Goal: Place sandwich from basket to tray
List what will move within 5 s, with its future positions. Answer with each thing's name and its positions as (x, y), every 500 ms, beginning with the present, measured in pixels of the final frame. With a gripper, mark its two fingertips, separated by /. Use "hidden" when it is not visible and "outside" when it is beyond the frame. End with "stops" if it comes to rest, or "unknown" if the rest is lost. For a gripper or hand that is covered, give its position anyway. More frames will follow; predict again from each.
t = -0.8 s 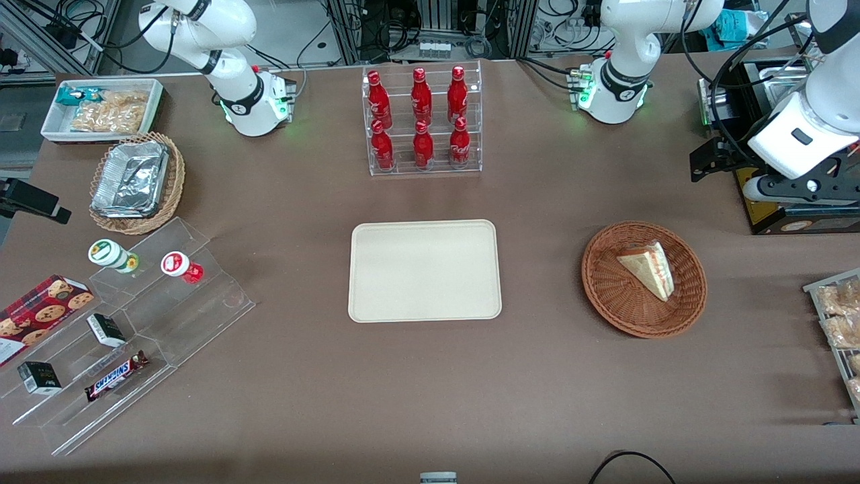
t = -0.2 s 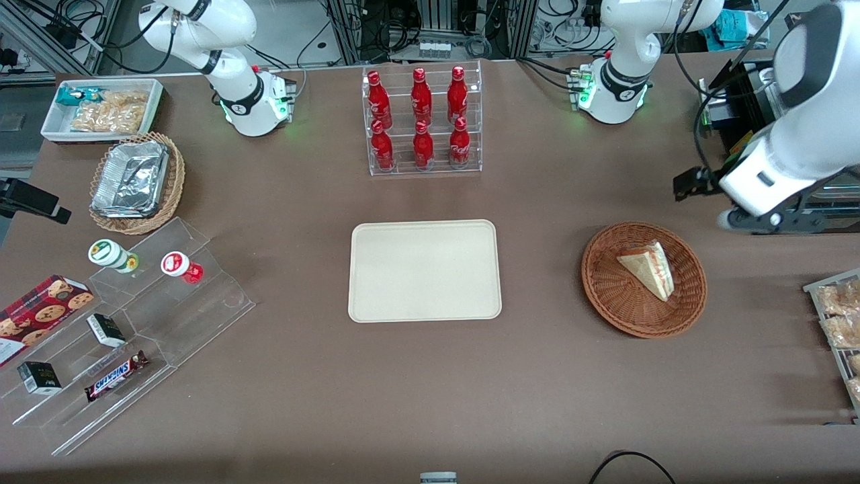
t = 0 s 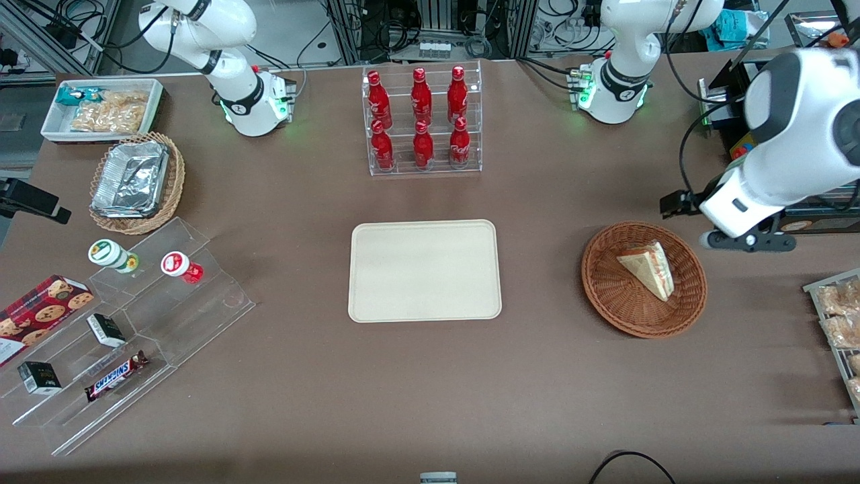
triangular sandwich: (649, 269) (649, 269) (649, 269) (649, 269) (649, 269) (648, 270) (608, 270) (521, 276) (452, 274) (431, 268) (423, 266)
gripper: (666, 215)/(714, 216) (652, 235)/(693, 234) (652, 249)/(685, 232) (651, 263)/(671, 236) (638, 269)/(653, 244) (641, 261)/(646, 254) (606, 254)/(611, 251) (521, 256)/(527, 255) (444, 248)/(450, 246) (426, 245)/(432, 243) (421, 248)/(426, 247)

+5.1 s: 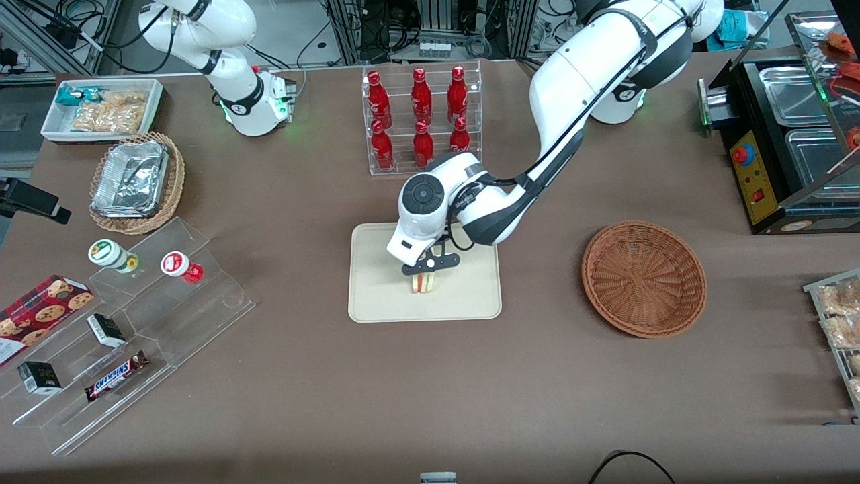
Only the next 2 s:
gripper: (420, 248)/(425, 247) (409, 252)/(430, 247) (435, 255)/(473, 242) (510, 265)/(549, 250) (586, 229)/(630, 219)

